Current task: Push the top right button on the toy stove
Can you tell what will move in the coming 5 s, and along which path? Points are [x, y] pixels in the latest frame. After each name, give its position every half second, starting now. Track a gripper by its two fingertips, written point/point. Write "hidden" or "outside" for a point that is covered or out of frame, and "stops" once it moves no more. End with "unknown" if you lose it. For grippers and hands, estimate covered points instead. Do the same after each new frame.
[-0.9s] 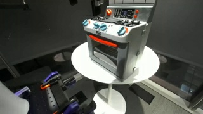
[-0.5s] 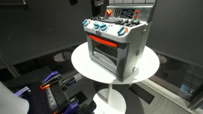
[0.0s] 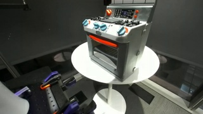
black robot gripper: [105, 5]/[108, 4] outside outside [126, 0]/[143, 2] [126, 3]/[144, 4] [129, 6]/[144, 9] [131, 8]/[145, 12] [132, 10]/[146, 13] [134, 11]/[147, 15] [135, 12]/[147, 16] [136, 13]/[148, 17]

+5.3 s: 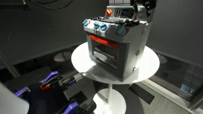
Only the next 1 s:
black robot gripper: [136, 13]/[148, 17] [132, 12]/[145, 16] [127, 12]/[142, 16]

